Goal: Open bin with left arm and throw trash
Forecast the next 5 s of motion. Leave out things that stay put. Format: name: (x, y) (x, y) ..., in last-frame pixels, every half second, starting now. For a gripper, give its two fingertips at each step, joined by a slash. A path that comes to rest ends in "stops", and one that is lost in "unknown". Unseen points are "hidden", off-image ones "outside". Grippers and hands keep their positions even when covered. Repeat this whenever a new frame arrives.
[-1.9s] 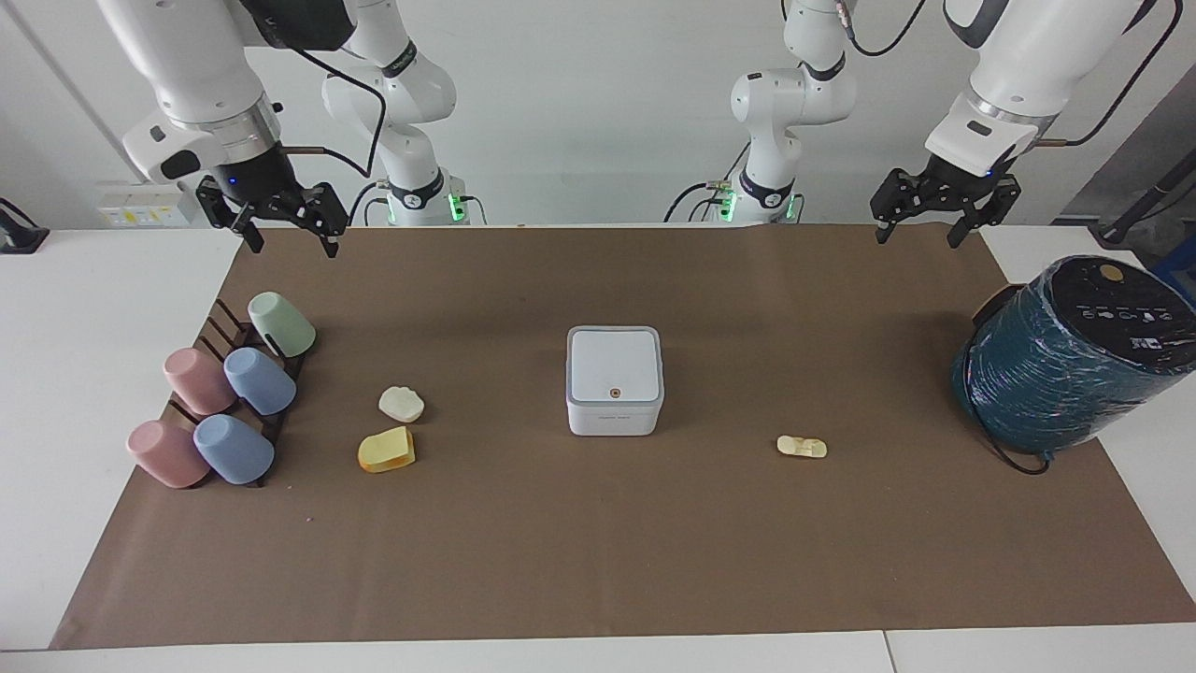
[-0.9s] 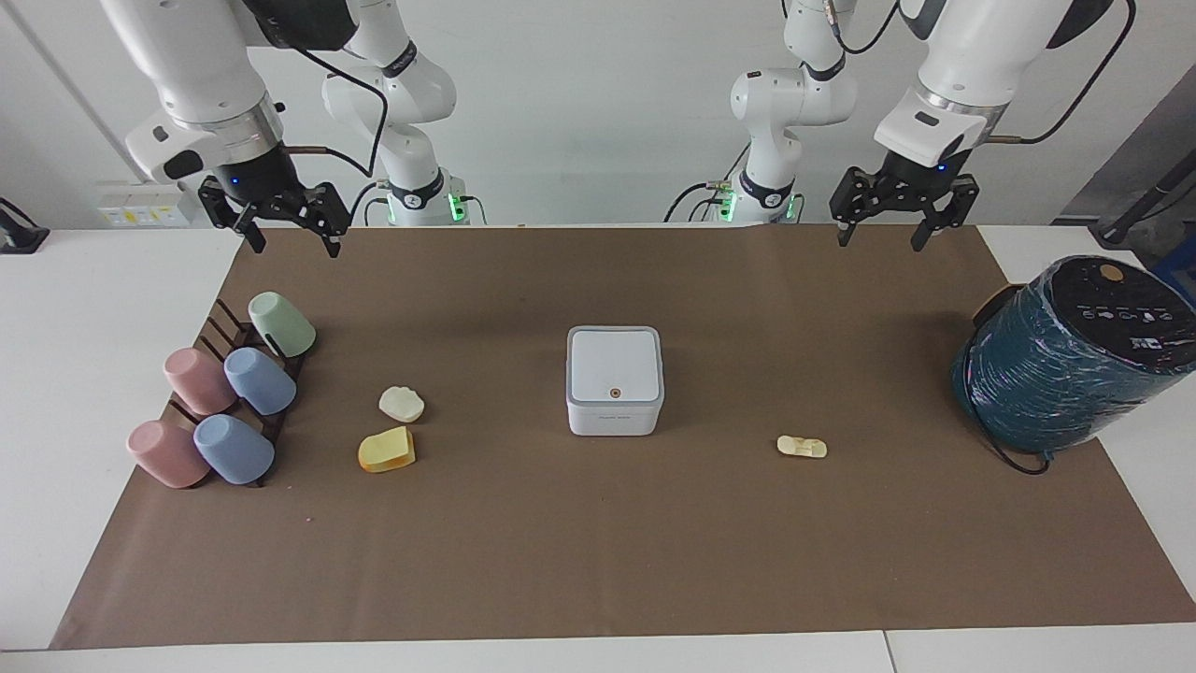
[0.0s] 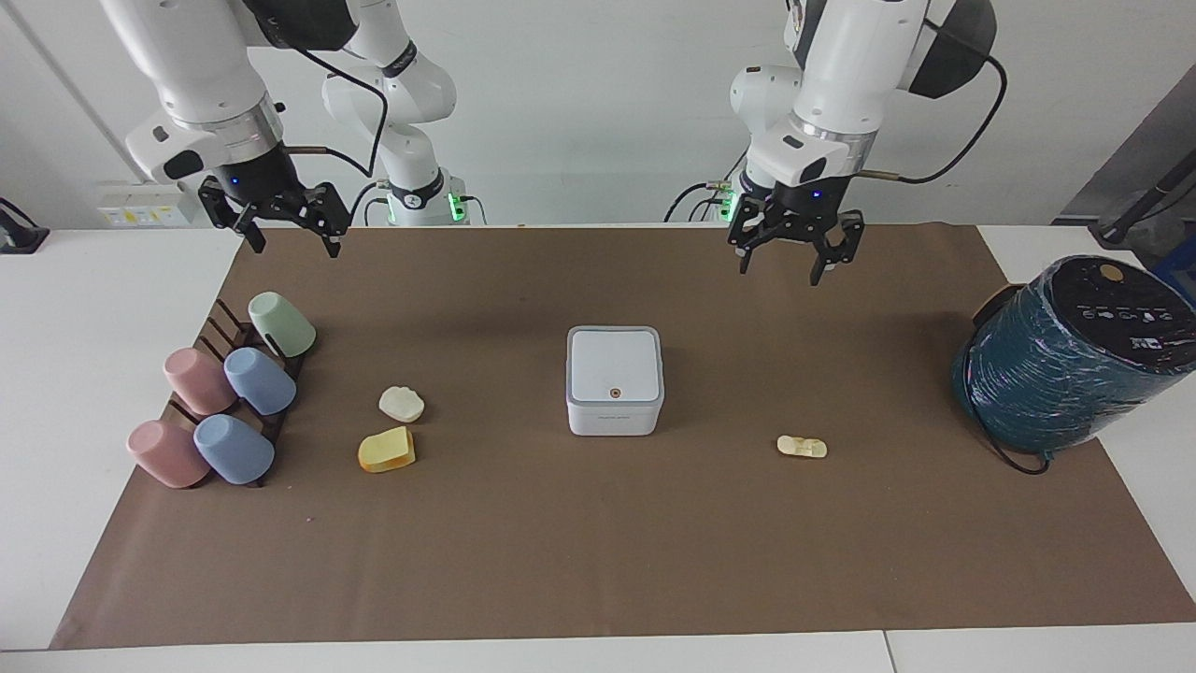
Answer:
white bin lid: (613, 365) (613, 365) (613, 365) (613, 365) (613, 358) (615, 322) stops
off-white dumpling: (402, 404) (402, 404) (402, 404) (402, 404) (402, 404) (401, 404) (399, 410) (415, 408) (472, 384) (555, 376) (605, 383)
robot's left gripper: (692, 319)/(720, 325) (650, 364)/(651, 364) (629, 385)/(629, 385) (623, 393)/(623, 393) (637, 355)/(637, 355) (674, 309)/(675, 309) (729, 366)/(730, 366) (775, 412)/(778, 413) (767, 440)/(801, 446) (775, 443)/(830, 452) (771, 442)/(825, 451)
robot's right gripper: (263, 248)/(332, 252) (273, 265)/(342, 268) (347, 339)/(409, 341) (378, 404)/(434, 401) (385, 406)/(438, 400) (384, 410)/(435, 404) (390, 421)/(409, 418) (401, 401)/(408, 401) (512, 371)/(516, 371) (595, 372)/(599, 373) (590, 366)/(618, 375)

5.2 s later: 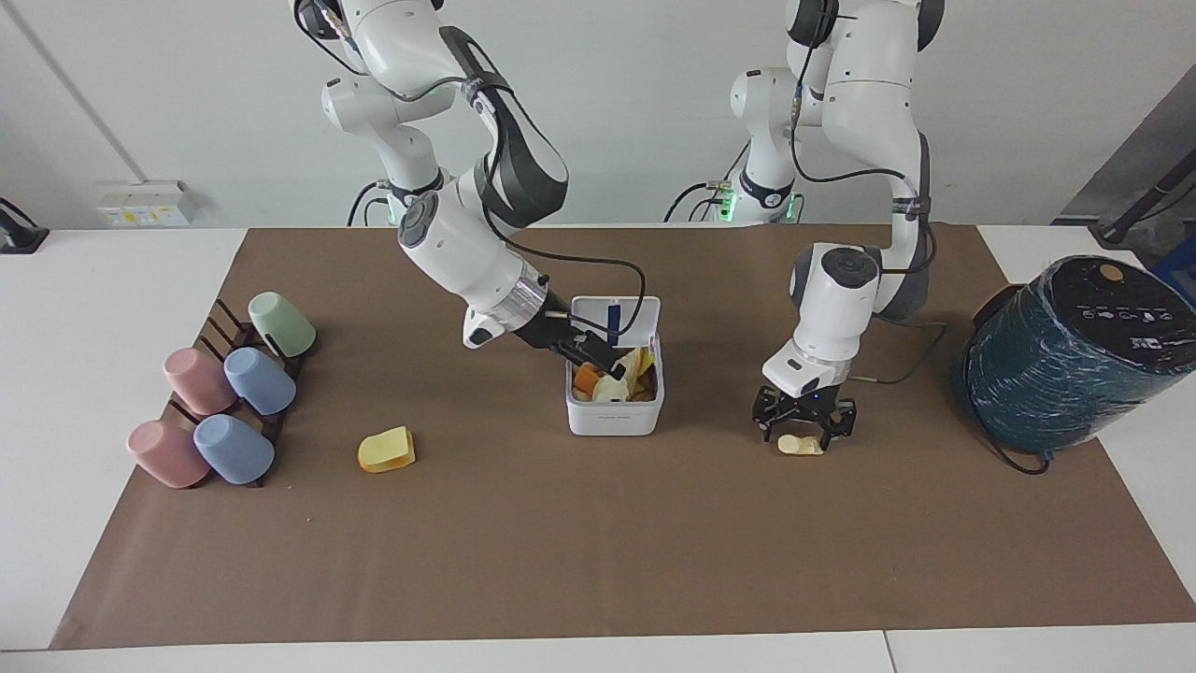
yellow bread slice: (387, 449) (387, 449) (387, 449) (387, 449) (389, 448) (393, 447) (402, 447) (442, 421) (554, 387) (611, 380) (622, 384)
pale oblong food scrap: (800, 445) (785, 446) (737, 417) (669, 373) (637, 360) (638, 367) stops
robot's left gripper: (769, 440)/(821, 448) (786, 444)/(796, 446) (764, 410)/(766, 411) (670, 357)/(672, 358) (628, 337)/(662, 345) (623, 333)/(679, 346) (709, 357)/(768, 361) (815, 353)/(877, 351) (834, 330)/(899, 327) (857, 309)/(926, 309) (898, 284)/(968, 287)
robot's right gripper: (582, 363)/(619, 375) (460, 402)/(513, 409) (361, 432)/(420, 420) (346, 454)/(402, 437) (357, 455)/(412, 440) (380, 459)/(413, 450) (407, 440)/(413, 439) (510, 396)/(515, 396) (620, 375)/(624, 376) (622, 375)/(631, 378) (608, 363)/(647, 374)

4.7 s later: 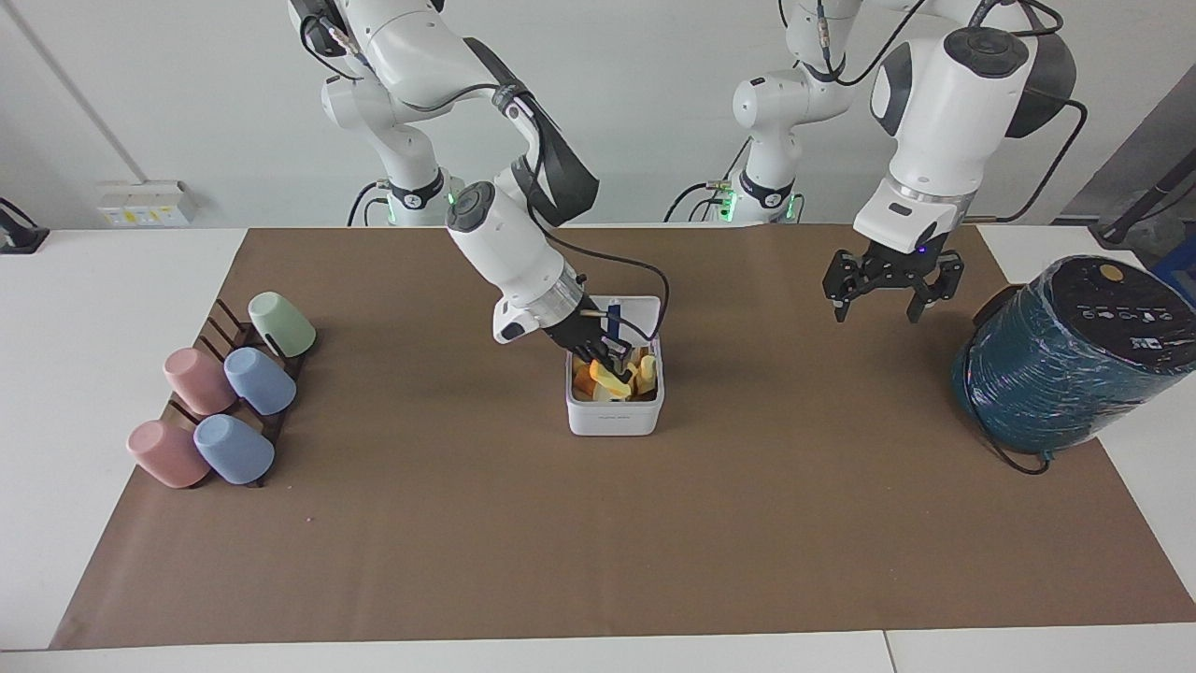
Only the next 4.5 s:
robot's left gripper: (880, 296)/(950, 297) (895, 276)/(965, 279) (892, 262)/(960, 265) (889, 260)/(956, 264) (901, 252)/(968, 255) stops
robot's right gripper: (619, 369)/(641, 375) (605, 363)/(646, 374) (574, 367)/(621, 373) (572, 393)/(590, 393) (443, 429)/(471, 427) (345, 369)/(402, 369) (249, 278)/(315, 290) (205, 237)/(269, 249) (220, 237)/(285, 247) (243, 239)/(309, 247)

